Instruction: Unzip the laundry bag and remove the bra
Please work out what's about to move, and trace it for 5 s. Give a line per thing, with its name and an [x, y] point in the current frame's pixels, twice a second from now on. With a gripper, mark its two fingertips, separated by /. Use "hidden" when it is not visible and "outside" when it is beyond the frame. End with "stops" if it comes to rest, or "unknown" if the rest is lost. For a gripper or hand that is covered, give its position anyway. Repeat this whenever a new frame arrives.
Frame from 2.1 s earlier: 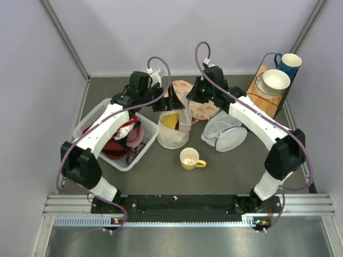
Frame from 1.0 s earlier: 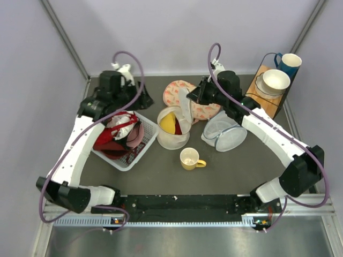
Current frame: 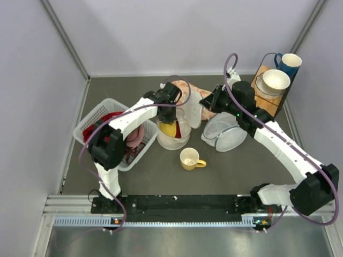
yellow bra: [168, 127] [169, 126] [169, 128] [168, 128] [169, 121] [173, 107] [160, 83] [125, 105] [125, 125] [124, 134] [123, 143]
robot's left gripper: [171, 123]/[171, 123] [167, 110]/[167, 110] [167, 121]/[174, 121] [169, 125]/[169, 125] [170, 112]/[170, 112] [171, 94]/[171, 94] [149, 67]/[149, 67] [111, 105]/[111, 105] [114, 128]/[114, 128] [110, 133]/[123, 126] [117, 123]/[120, 122]

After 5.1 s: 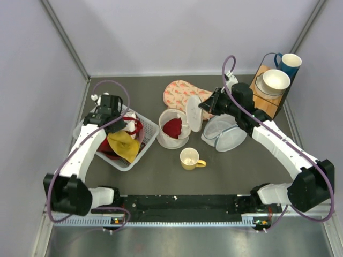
dark red bra: [173, 127] [173, 127] [173, 128] [173, 128] [173, 128] [173, 129] [173, 132] [160, 117] [117, 110] [104, 121] [112, 130]
robot's left gripper: [119, 128]/[122, 127] [123, 131]/[127, 129] [116, 140]/[121, 137] [126, 146]/[131, 143] [137, 125]/[150, 122] [169, 127]/[185, 128] [174, 131]/[174, 131] [169, 101]/[169, 101] [106, 79]/[106, 79] [106, 112]/[106, 112] [115, 121]/[115, 121]

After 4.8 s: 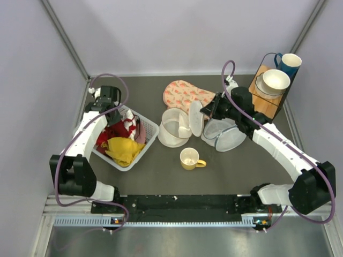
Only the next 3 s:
white mesh laundry bag: [180, 125] [180, 125] [180, 125] [169, 100] [141, 79] [144, 92] [145, 94]
dark red bra: [112, 130] [111, 131] [112, 128] [111, 123] stops
robot's left gripper: [114, 122]/[114, 122] [114, 124]/[114, 124] [102, 124]/[116, 116] [96, 114]/[113, 106] [94, 125]/[111, 117] [102, 132]/[119, 126] [111, 130]/[127, 125]
robot's right gripper: [201, 110]/[201, 110] [201, 110]/[201, 110] [200, 110]/[200, 110] [181, 65]/[181, 65] [145, 50]/[149, 51] [168, 77]/[184, 78] [211, 113]/[230, 113]

